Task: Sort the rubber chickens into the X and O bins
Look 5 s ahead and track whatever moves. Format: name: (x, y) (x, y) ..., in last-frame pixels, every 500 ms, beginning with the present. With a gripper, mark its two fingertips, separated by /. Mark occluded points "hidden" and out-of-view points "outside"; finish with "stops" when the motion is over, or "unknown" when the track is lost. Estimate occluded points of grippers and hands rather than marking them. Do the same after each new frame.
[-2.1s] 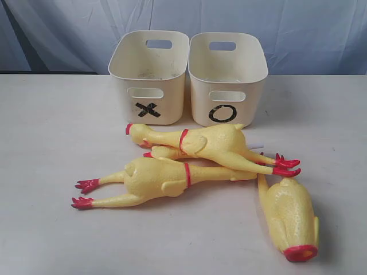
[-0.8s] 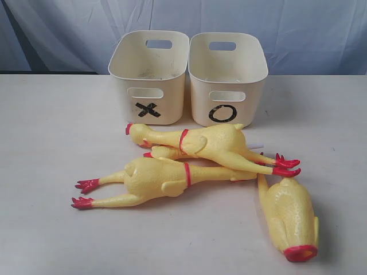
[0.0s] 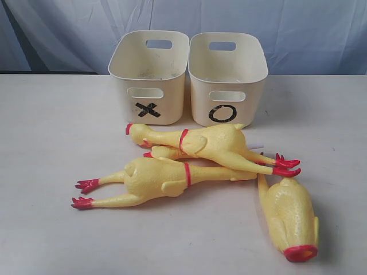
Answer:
robot's left gripper: outside outside outside outside outside outside (58, 114)/(58, 114) (122, 109)/(122, 109) (154, 107)/(155, 107) (161, 118)/(161, 118) (157, 124)/(157, 125)

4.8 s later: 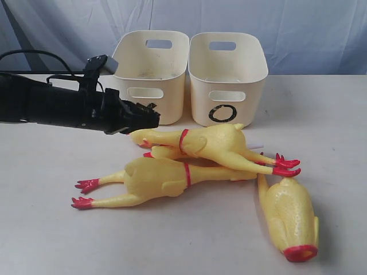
robot's left gripper: (157, 121)/(157, 121) (156, 131)/(156, 131) (160, 130)/(160, 130) (210, 193)/(210, 193) (251, 234)/(251, 234) (284, 243)/(284, 244) (283, 227)/(292, 263) (310, 232)/outside (297, 224)/(308, 264) (303, 216)/(313, 255) (287, 191)/(313, 221)

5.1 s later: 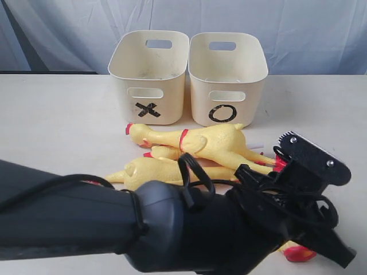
robot's left gripper: (291, 189)/(322, 215) (285, 181)/(325, 187) (270, 179)/(341, 189) (266, 173)/(335, 183) (261, 186)/(326, 199) (260, 194)/(323, 208) (262, 193)/(325, 210) (262, 199)/(323, 217) (265, 200)/(318, 216) (271, 201)/(308, 212) (272, 201)/(308, 212)

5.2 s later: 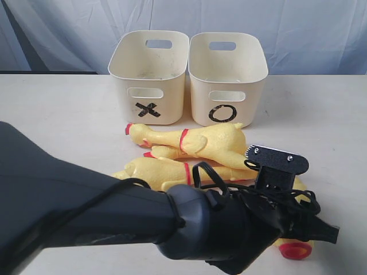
headless yellow rubber chicken: (289, 212) (290, 213) (303, 216) (323, 220) (311, 183) (278, 113) (208, 65) (161, 33) (141, 24) (148, 25) (146, 36)
robot's left gripper: (271, 201)/(305, 214) (277, 198)/(310, 213) (285, 199)/(321, 215) (307, 215)/(342, 239) (302, 174)/(330, 203) (270, 103)/(297, 128) (194, 55)/(222, 71) (144, 23)/(169, 36) outside/(134, 12) (135, 15)/(152, 25) (135, 39)/(149, 47)

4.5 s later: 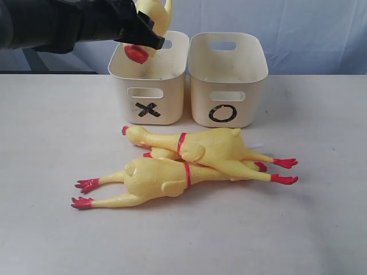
headless yellow rubber chicken: (148, 25) (146, 36) (143, 46) (136, 45) (137, 62) (146, 86) stops
robot's left gripper: (135, 15)/(152, 25) (135, 39)/(149, 47) (133, 43)/(144, 48) (120, 42)/(130, 44) (121, 41)/(132, 45) (117, 38)/(146, 48) (105, 3)/(138, 15) (78, 6)/(116, 19) (30, 31)/(75, 38) outside/(35, 64) outside

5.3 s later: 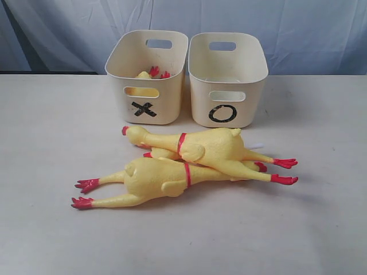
robot's right gripper: outside outside (329, 94)/(329, 94) (274, 58)/(274, 58) (232, 84)/(232, 84) (191, 98)/(191, 98) (148, 119)/(167, 100) (144, 142)/(159, 115) (145, 151)/(159, 125) (152, 154)/(164, 127) (155, 157)/(165, 131)

